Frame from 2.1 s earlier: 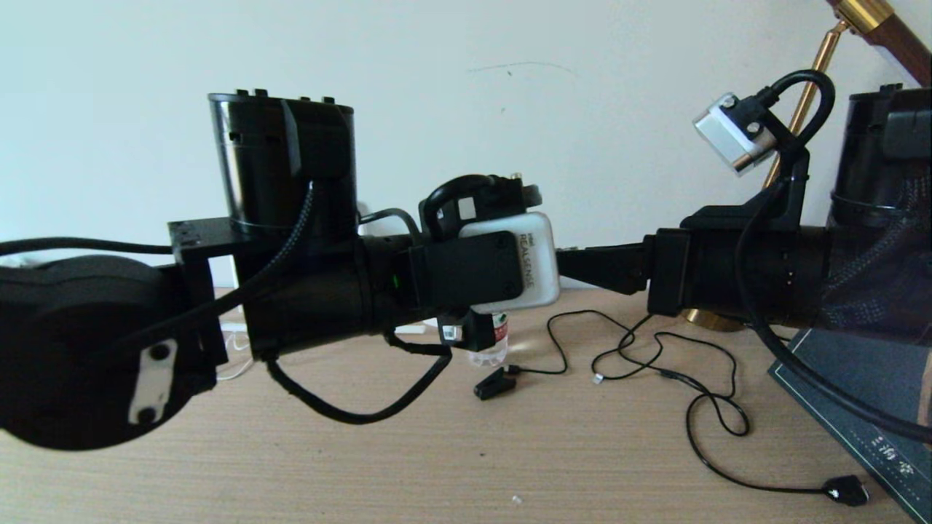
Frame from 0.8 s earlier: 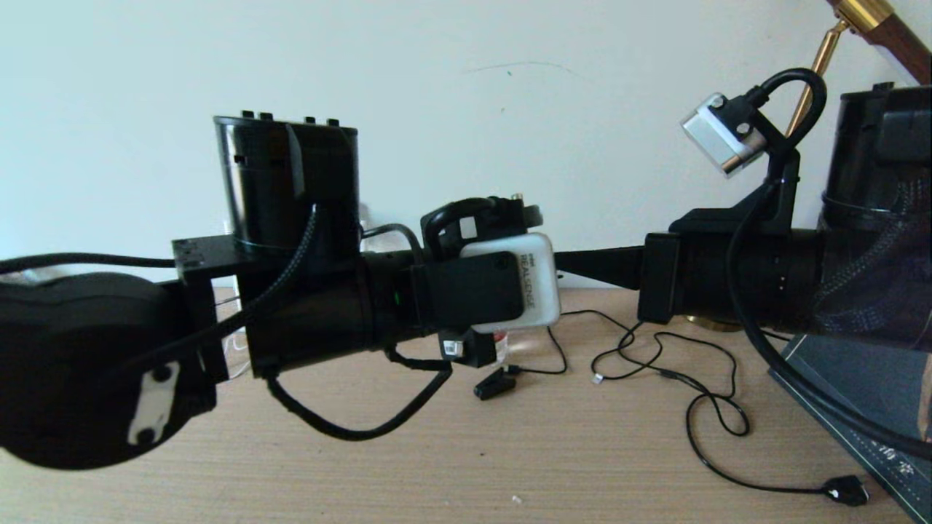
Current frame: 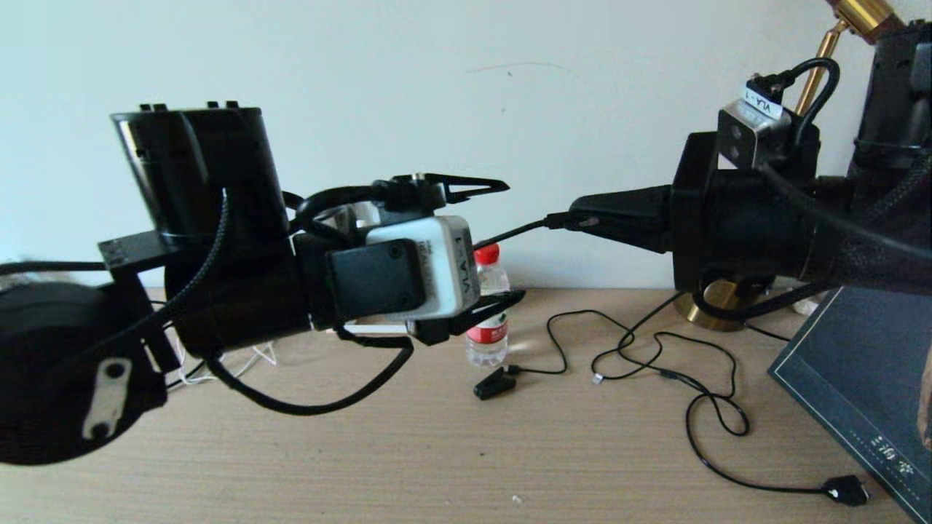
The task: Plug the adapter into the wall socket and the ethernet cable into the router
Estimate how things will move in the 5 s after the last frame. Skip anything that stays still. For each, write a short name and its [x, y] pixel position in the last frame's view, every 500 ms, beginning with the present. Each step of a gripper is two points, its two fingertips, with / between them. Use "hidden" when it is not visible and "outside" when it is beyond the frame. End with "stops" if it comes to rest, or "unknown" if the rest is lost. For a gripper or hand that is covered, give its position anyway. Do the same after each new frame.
black ethernet cable: [349, 297] [349, 267] [346, 272] [342, 279] [343, 279] [347, 278] [347, 278] [347, 278] [347, 278] [347, 282] [247, 315]
robot's left gripper: [499, 184]/[515, 282] [506, 170]/[521, 282] [520, 125]/[538, 253] [536, 130]/[552, 260] [541, 137]/[555, 262] [538, 137]/[554, 262] [541, 138]/[556, 263] [546, 170]/[554, 235] [558, 200]/[559, 211] [555, 205]/[557, 215] [417, 242]/[421, 251]
robot's right gripper: [580, 203]/[583, 210] [588, 162]/[588, 173] [576, 188]/[576, 199] [560, 192]/[560, 203] [566, 194]/[566, 205] [575, 192]/[575, 203] [575, 192]/[575, 203] [574, 193]/[574, 204] [572, 195]/[572, 206] [571, 174]/[571, 235] [622, 179]/[631, 258]

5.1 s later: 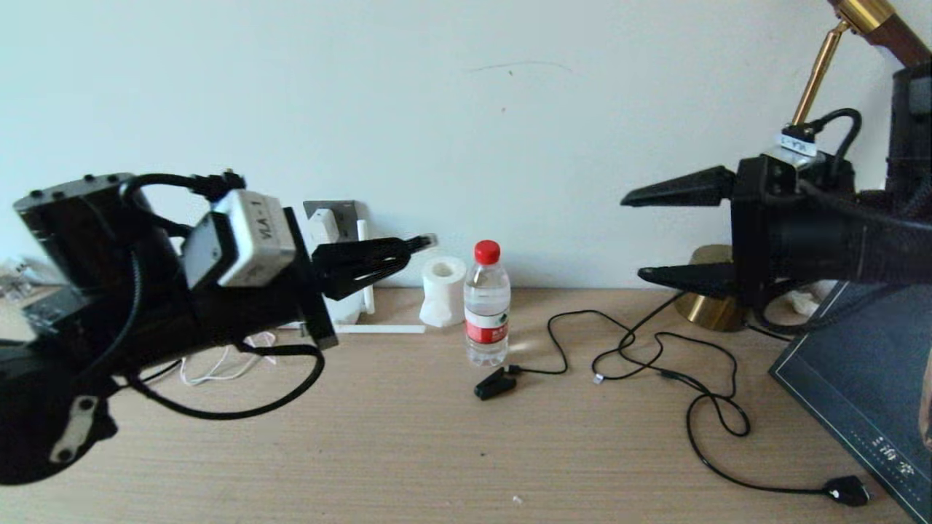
black ethernet cable: [233, 320] [172, 341] [173, 360] [178, 379] [183, 392] [188, 387] [186, 384] [182, 382] stops
robot's left gripper: [401, 247]/[404, 254] [326, 278]/[329, 282] [316, 325]/[319, 328] [312, 324]/[317, 323] [318, 345]/[324, 345] [326, 348]/[331, 348] [310, 351]/[315, 350] [291, 341]/[296, 340] stops
robot's right gripper: [634, 192]/[649, 265] [785, 263]/[827, 309] [914, 334]/outside outside outside outside outside outside outside outside outside

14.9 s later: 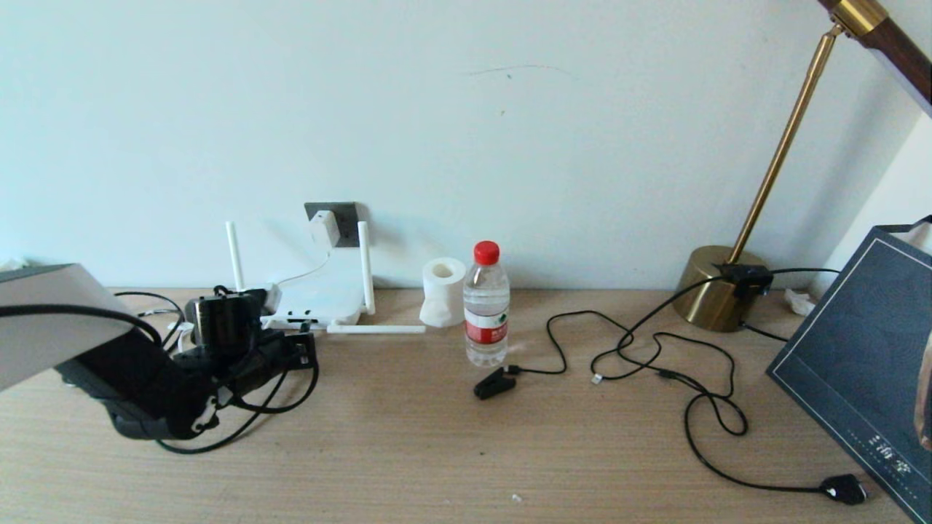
black ethernet cable: [188, 374] [188, 374] [188, 373] [187, 373] [186, 373] [185, 374] [185, 374] [185, 373] [177, 374] [169, 379] [162, 386]
robot's left gripper: [298, 338]/[303, 337] [298, 336]/[303, 336] [296, 335]/[301, 334] [294, 333]/[299, 333] [294, 335]/[298, 335] [293, 337]/[298, 337] [293, 337]/[298, 336] [292, 334]/[297, 334] [291, 333]/[296, 333] [289, 342]/[294, 342] [280, 357]/[286, 357]

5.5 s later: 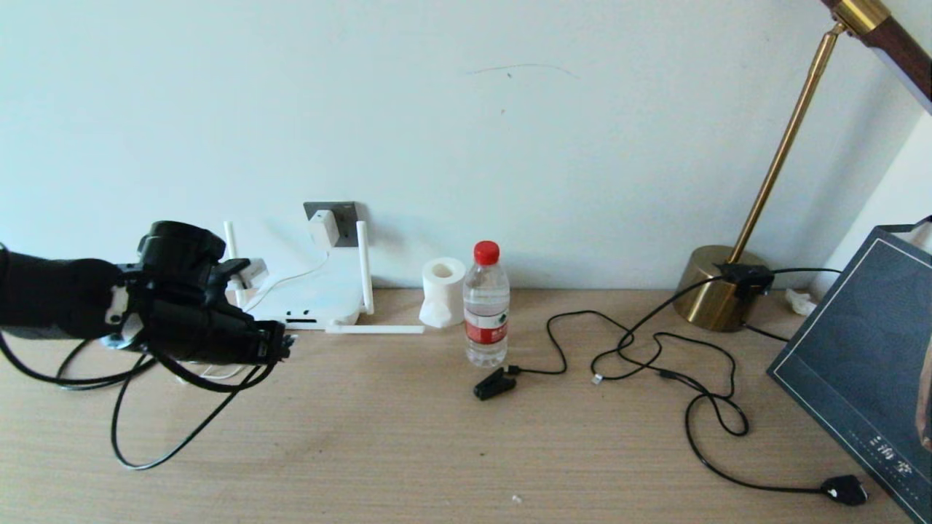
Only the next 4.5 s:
robot's left gripper: [275, 351]/[280, 351] [284, 339]/[289, 339] [290, 342]/[295, 342] [293, 340]/[298, 340] stops

